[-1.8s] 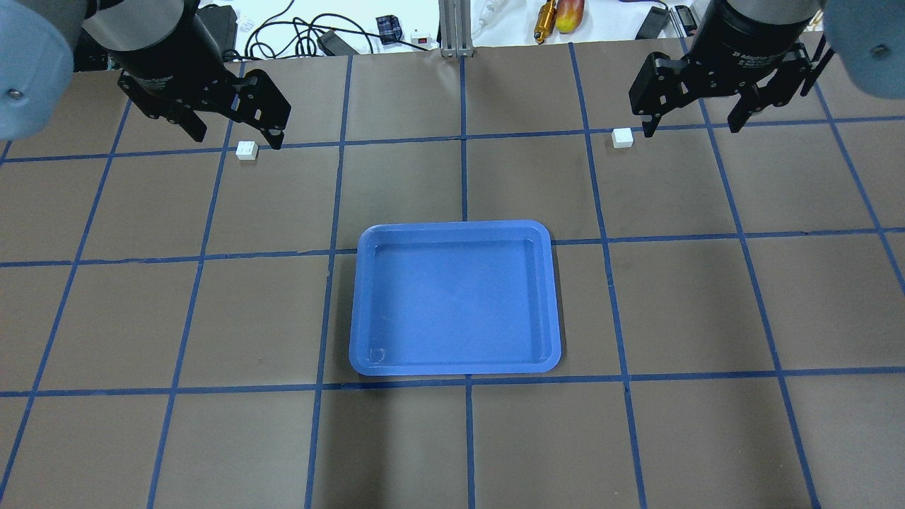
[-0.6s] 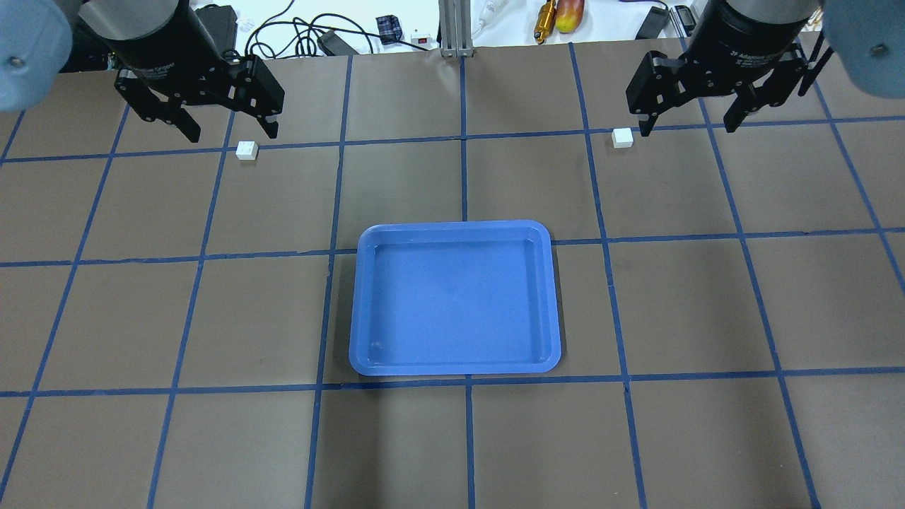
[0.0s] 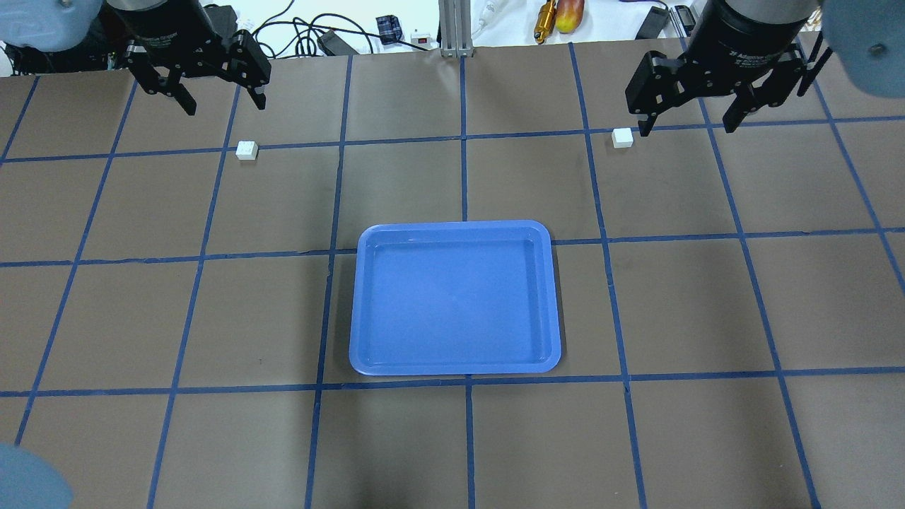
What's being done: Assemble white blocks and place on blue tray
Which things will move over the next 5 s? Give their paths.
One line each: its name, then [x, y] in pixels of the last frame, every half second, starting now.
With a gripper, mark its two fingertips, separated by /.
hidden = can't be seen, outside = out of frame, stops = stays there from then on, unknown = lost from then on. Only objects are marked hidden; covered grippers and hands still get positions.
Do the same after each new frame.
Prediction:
white block: [246, 150] [246, 150] [246, 150] [246, 150] [246, 150] [262, 149] [308, 161] [388, 219] [440, 263] [447, 284] [450, 295]
robot's left gripper: [199, 108]/[258, 103] [213, 118]/[260, 117] [222, 134]/[264, 136] [228, 146]/[263, 148] [239, 152]/[256, 153] [253, 152]/[269, 153] [326, 180]/[345, 180] [394, 233]/[414, 232] [433, 267]/[453, 265] [435, 290]/[454, 288] [445, 300]/[464, 298]
robot's right gripper: [645, 131]/[722, 128] [645, 133]/[720, 123] [650, 144]/[717, 123] [642, 149]/[695, 123] [625, 146]/[657, 116] [606, 151]/[629, 115] [608, 161]/[605, 120] [617, 164]/[608, 123] [623, 153]/[615, 114] [621, 161]/[612, 125] [627, 163]/[618, 128]

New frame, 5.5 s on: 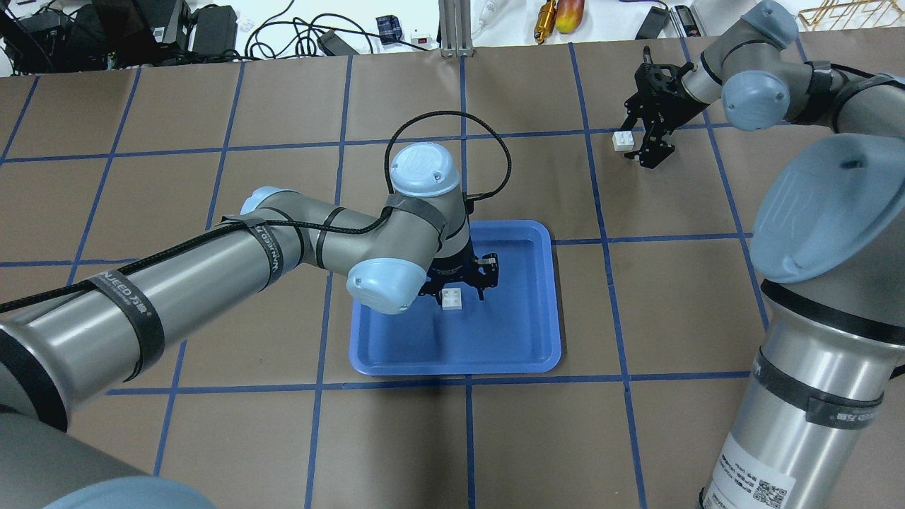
white block: [622, 140] [623, 136] [609, 134] [563, 195] [518, 253] [501, 271] [484, 290] [475, 298] stops
robot's left gripper: [445, 300]/[477, 296] [439, 287]/[484, 282] [408, 272]/[456, 269] [406, 289]/[427, 288] [425, 300]/[427, 300] [434, 302]/[436, 302] stops
robot's right gripper: [623, 160]/[617, 137] [621, 151]/[617, 135] [605, 149]/[601, 132] [553, 202]/[548, 184] [516, 269]/[513, 248] [494, 306]/[493, 285] [480, 314]/[479, 292] [473, 311]/[472, 289] stops

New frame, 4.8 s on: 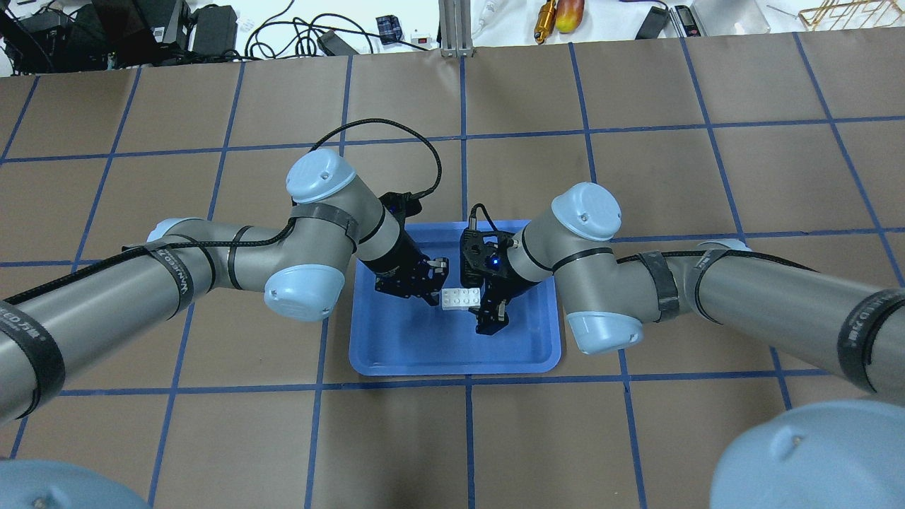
robot's left gripper: [436, 301]/[438, 300] [436, 301]/[438, 300] [436, 302]/[438, 301] [437, 301]/[439, 301] [427, 278]/[430, 277] [408, 233]/[414, 232] [364, 207]/[372, 207] [285, 185]/[302, 185] [225, 172]/[282, 175] [200, 183]/[272, 185] [195, 178]/[268, 179]
robot's right gripper: [469, 312]/[468, 291] [473, 318]/[472, 277] [481, 296]/[484, 248] [507, 275]/[517, 226] [540, 228]/[552, 178] [597, 189]/[620, 135] [662, 170]/[719, 133] [644, 158]/[716, 149] [632, 153]/[707, 151] [626, 160]/[702, 150] [632, 145]/[709, 135]

